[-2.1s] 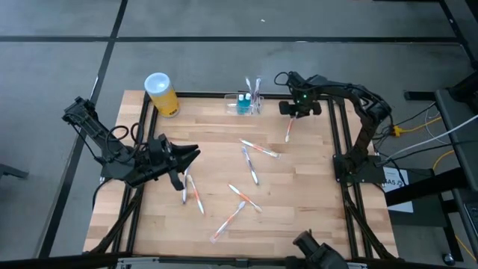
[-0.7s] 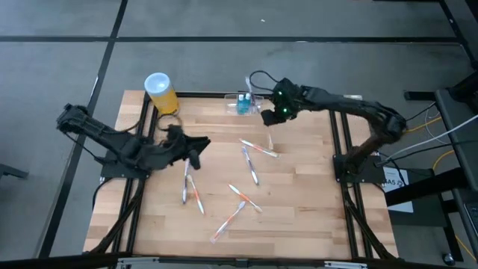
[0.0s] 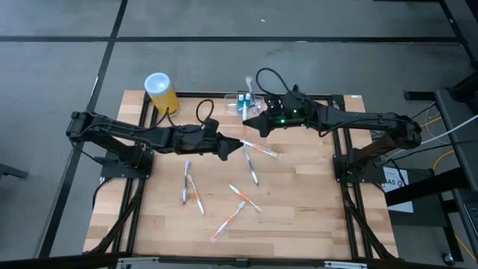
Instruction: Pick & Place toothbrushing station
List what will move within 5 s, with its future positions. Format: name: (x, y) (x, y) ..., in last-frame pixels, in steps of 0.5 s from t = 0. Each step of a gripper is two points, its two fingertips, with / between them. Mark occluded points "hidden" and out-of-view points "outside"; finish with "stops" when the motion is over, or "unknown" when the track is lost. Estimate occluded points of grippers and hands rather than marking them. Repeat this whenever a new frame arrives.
orange toothbrush: (244, 123) (243, 122) (241, 120) (241, 125) (251, 120) (249, 126) (246, 130) (245, 132) (245, 131) (244, 127) (236, 115)
robot's left gripper: (240, 140)/(243, 143) (242, 140)/(243, 140) (244, 137)/(244, 137) (243, 144)/(244, 148) (228, 150)/(228, 156) (234, 138)/(232, 145) (245, 144)/(244, 149) (247, 143)/(247, 148) (249, 138)/(249, 143) (249, 140)/(249, 140) (245, 131)/(246, 131)
robot's right gripper: (243, 123)/(243, 123) (241, 122)/(241, 122) (240, 118)/(240, 118) (240, 121)/(240, 121) (249, 115)/(249, 115) (248, 122)/(248, 122) (242, 120)/(242, 120) (241, 124)/(240, 124) (240, 122)/(240, 123) (240, 121)/(240, 121) (243, 107)/(240, 108)

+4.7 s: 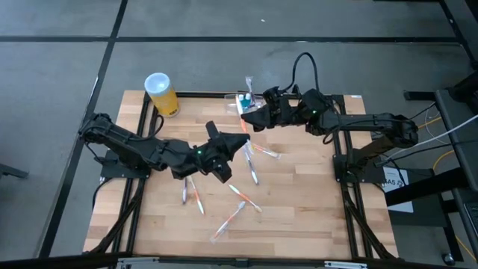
orange toothbrush: (243, 125) (231, 108) (218, 92) (215, 76) (223, 82) (226, 90) (224, 90) (225, 90) (226, 95) stops
robot's left gripper: (249, 134)/(249, 135) (243, 128)/(243, 128) (221, 84)/(221, 84) (218, 66)/(218, 66) (223, 81)/(223, 82) (229, 85)/(229, 85) (225, 85)/(228, 86) (214, 71)/(220, 73) (232, 111)/(235, 116) (248, 138)/(249, 145) (262, 148)/(261, 154)
robot's right gripper: (241, 118)/(240, 119) (245, 95)/(242, 96) (238, 116)/(238, 115) (261, 135)/(262, 132) (279, 132)/(281, 130) (289, 129)/(291, 126) (296, 132)/(298, 129) (296, 149)/(298, 146) (292, 166)/(295, 164) (285, 168)/(287, 168) (289, 164)/(289, 165)

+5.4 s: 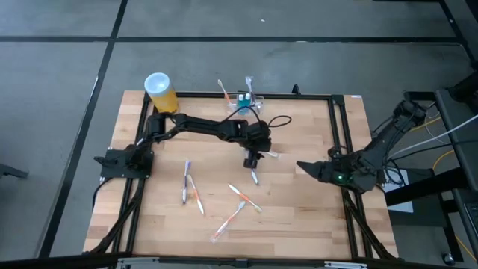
wrapped orange toothbrush: (259, 148) (258, 147) (257, 146) (250, 127) (232, 82) (227, 78) (230, 84) (234, 91) (235, 99) (231, 103) (234, 104)
wrapped purple toothbrush: (250, 165) (251, 171) (251, 178) (252, 182) stops
robot's left gripper: (265, 151)/(264, 157) (268, 146)/(267, 153) (267, 151)/(267, 155) (270, 132)/(270, 132) (237, 65)/(238, 65) (225, 71)/(225, 71) (231, 76)/(231, 76) (235, 81)/(235, 81) (238, 93)/(238, 93) (231, 97)/(234, 98) (227, 95)/(232, 97)
robot's right gripper: (297, 162)/(297, 162) (300, 162)/(300, 162) (302, 160)/(301, 160) (302, 159)/(301, 159) (303, 156)/(303, 156) (304, 155)/(304, 154) (307, 152)/(306, 151) stops

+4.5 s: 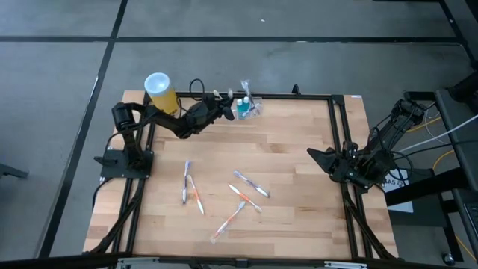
wrapped purple toothbrush: (185, 182) (185, 182) (185, 182) (185, 182) (185, 182) (185, 182) (185, 182) (186, 181) (201, 166) (233, 128) (254, 93)
orange toothbrush: (196, 194) (196, 194) (196, 194) (196, 194) (196, 194) (196, 194) (196, 194) (197, 194) (209, 195) (226, 196) (226, 197)
robot's left gripper: (231, 97)/(234, 98) (227, 95)/(232, 97) (223, 118)/(225, 119) (230, 119)/(230, 119) (228, 111)/(228, 111) (213, 136)/(213, 136) (185, 159)/(190, 161) (186, 162)/(193, 163) (203, 154)/(203, 154) (223, 102)/(223, 103) (261, 74)/(262, 74)

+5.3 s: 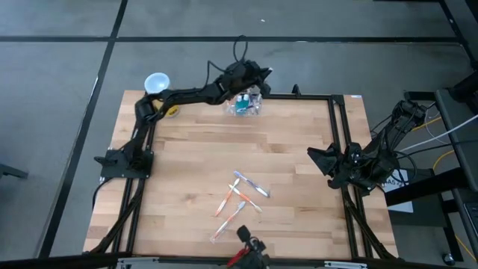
orange toothbrush: (224, 96) (224, 96) (224, 97) (223, 97) (223, 98) (225, 96) (227, 94) (233, 91) stops
wrapped purple toothbrush: (261, 83) (262, 94) (262, 95) (262, 96) (261, 97) (262, 95) (264, 96) (268, 99) stops
robot's left gripper: (271, 69)/(271, 70) (268, 78)/(269, 79) (266, 82)/(268, 83) (267, 80)/(272, 84) (259, 77)/(265, 82) (252, 122)/(254, 124) (252, 121)/(252, 122) (254, 126)/(254, 126) (228, 120)/(229, 120) (230, 169)/(233, 172) (226, 172)/(233, 173)

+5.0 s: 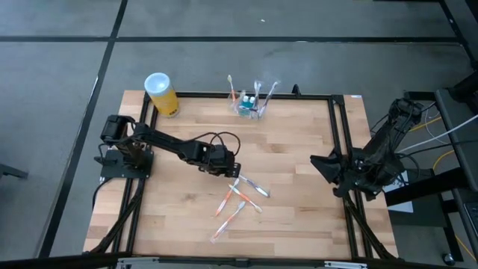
wrapped purple toothbrush: (252, 184) (258, 176) (265, 168) (266, 162) (263, 157) (260, 155) (257, 155) (254, 143) (254, 123) (259, 97) (256, 93)
robot's left gripper: (226, 172)/(233, 173) (238, 177)/(243, 178) (249, 163)/(249, 163) (257, 144)/(257, 144) (255, 146)/(255, 146) (253, 147)/(253, 147) (251, 146)/(251, 146) (251, 143)/(251, 144) (228, 113)/(229, 116) (196, 109)/(198, 114) (198, 122)/(201, 127)
robot's right gripper: (311, 161)/(311, 157) (314, 165)/(313, 161) (315, 168)/(314, 164) (310, 160)/(310, 156) (288, 156)/(290, 150) (268, 153)/(270, 146) (256, 153)/(258, 147) (251, 148)/(251, 147) (254, 113)/(255, 113) (265, 79)/(266, 79) (259, 83)/(259, 83)

